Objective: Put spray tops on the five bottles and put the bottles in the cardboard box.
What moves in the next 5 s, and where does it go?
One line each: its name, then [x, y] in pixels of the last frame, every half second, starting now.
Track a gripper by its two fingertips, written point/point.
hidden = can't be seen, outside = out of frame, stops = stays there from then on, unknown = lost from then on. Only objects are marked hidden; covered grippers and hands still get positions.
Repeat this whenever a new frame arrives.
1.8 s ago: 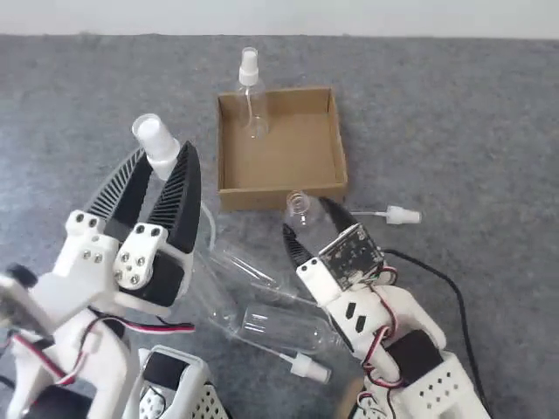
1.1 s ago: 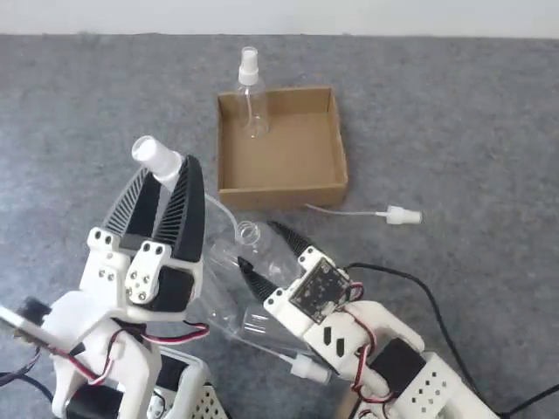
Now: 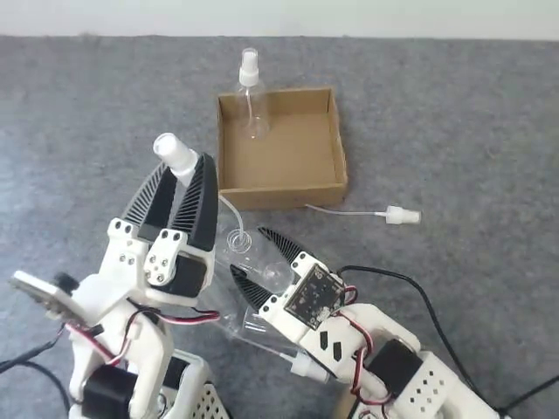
white spray top with tube: [185, 169] [203, 184] [222, 192] [231, 216] [237, 230] [238, 231] [245, 232] [253, 233] [261, 235] [273, 242] [277, 246]
clear plastic bottle: [259, 260] [264, 256] [266, 257] [268, 257] [268, 258] [268, 258] [269, 258] [269, 258] [268, 255] [262, 240] [260, 236]
left gripper: [168, 160]/[206, 153] [186, 173]/[222, 168] [207, 178]/[243, 178] [174, 170]/[212, 167] [155, 170]/[191, 165] [160, 182]/[190, 177] [179, 189]/[209, 188] [199, 195]/[228, 199] [212, 200]/[242, 207] [204, 198]/[235, 204] [201, 197]/[231, 203]
right gripper: [231, 264]/[259, 227] [235, 259]/[264, 223] [236, 259]/[266, 224] [237, 259]/[267, 224] [238, 259]/[267, 224] [238, 259]/[268, 224] [239, 258]/[269, 224] [240, 257]/[270, 224] [242, 256]/[272, 223] [246, 252]/[276, 220] [245, 252]/[276, 219]

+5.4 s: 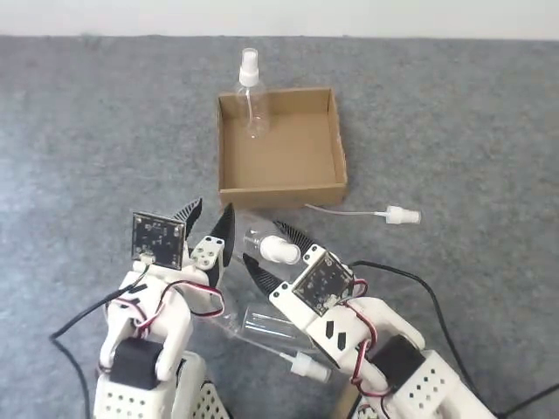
white spray top with tube: [275, 247] [275, 246] [275, 245] [293, 226] [267, 182] [241, 138] hidden hidden hidden hidden hidden
clear plastic bottle: [259, 237] [257, 234] [255, 231] [267, 211] [259, 180] [252, 148] hidden hidden hidden hidden hidden
left gripper: [202, 197]/[231, 203] [198, 199]/[227, 201] [194, 201]/[223, 200] [128, 196]/[159, 189] [120, 209]/[150, 202] [112, 222]/[141, 215] stops
right gripper: [243, 253]/[273, 220] [243, 252]/[273, 218] [243, 250]/[273, 216] [257, 229]/[293, 196] [243, 189]/[278, 163] [229, 150]/[264, 131] [231, 147]/[265, 128] [234, 144]/[266, 126] stops

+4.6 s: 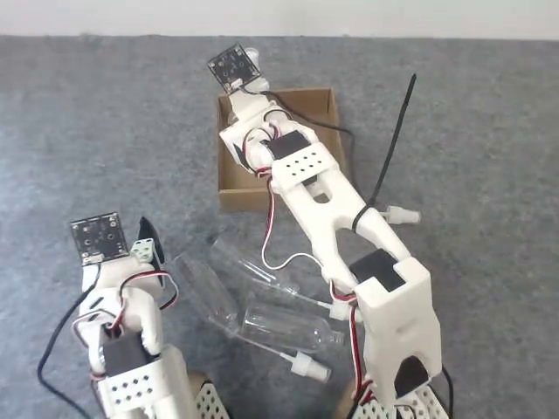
clear plastic bottle: [252, 265] [252, 265] [252, 265] [252, 265] [252, 265] [252, 265] [252, 265] [252, 265] [252, 265] [252, 265] [240, 249]
right gripper: [235, 142]/[266, 124] [237, 144]/[270, 124] [239, 148]/[275, 127] [246, 154]/[283, 132] [262, 166]/[300, 144] [283, 183]/[319, 160] [272, 229]/[306, 202] [253, 260]/[283, 231] [242, 277]/[268, 247] [243, 281]/[265, 251] [233, 272]/[255, 242]

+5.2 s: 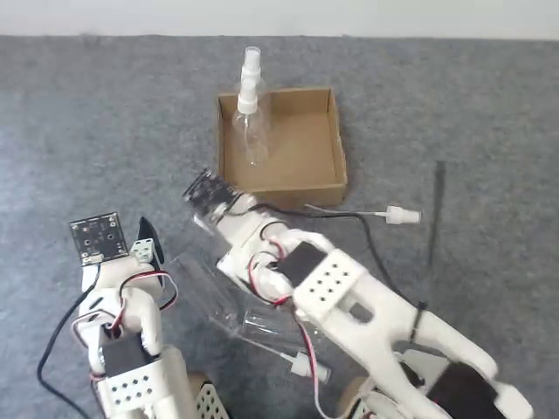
clear plastic bottle: [232, 238] [247, 212] [285, 189] [347, 195] [386, 216] [409, 228] [419, 239] hidden hidden [421, 260] [421, 260]
right gripper: [226, 265]/[250, 235] [227, 220]/[266, 207] [263, 183]/[306, 191] [322, 186]/[362, 206] [365, 202]/[399, 229] [391, 212]/[420, 243] [407, 225]/[428, 259] [411, 238]/[426, 280] [404, 238]/[427, 276] [396, 242]/[427, 274] [386, 259]/[413, 284]

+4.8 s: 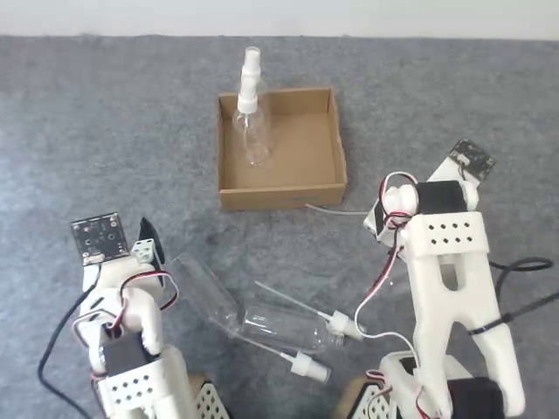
clear plastic bottle: [421, 260] hidden hidden hidden [416, 245] hidden hidden hidden hidden hidden hidden
right gripper: [392, 247]/[425, 274] [376, 278]/[394, 299] [376, 298]/[386, 301] [376, 263]/[395, 264] [380, 248]/[406, 248] [384, 251]/[409, 235] [393, 260]/[410, 229] [406, 263]/[413, 230] [405, 271]/[410, 239] [399, 275]/[409, 245] [389, 273]/[413, 249]

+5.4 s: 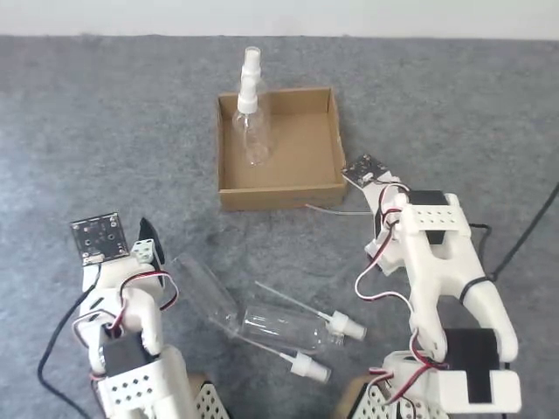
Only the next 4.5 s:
clear plastic bottle: hidden hidden hidden [414, 264] [414, 264] [406, 264] [403, 244] hidden [445, 240] [456, 237]
left gripper: [113, 223]/[142, 216] [113, 223]/[142, 216] [113, 223]/[142, 216] [113, 223]/[142, 216] [113, 223]/[142, 216] [113, 223]/[142, 216] [113, 223]/[142, 216] [113, 222]/[143, 218] [126, 212]/[160, 208] [181, 210]/[223, 216]
right gripper: [388, 271]/[414, 250] [395, 277]/[412, 249] [397, 281]/[412, 251] [399, 285]/[412, 252] [400, 287]/[411, 253] [390, 290]/[406, 255] [377, 267]/[409, 242] [394, 245]/[435, 235] [419, 237]/[461, 237] [434, 234]/[476, 240]

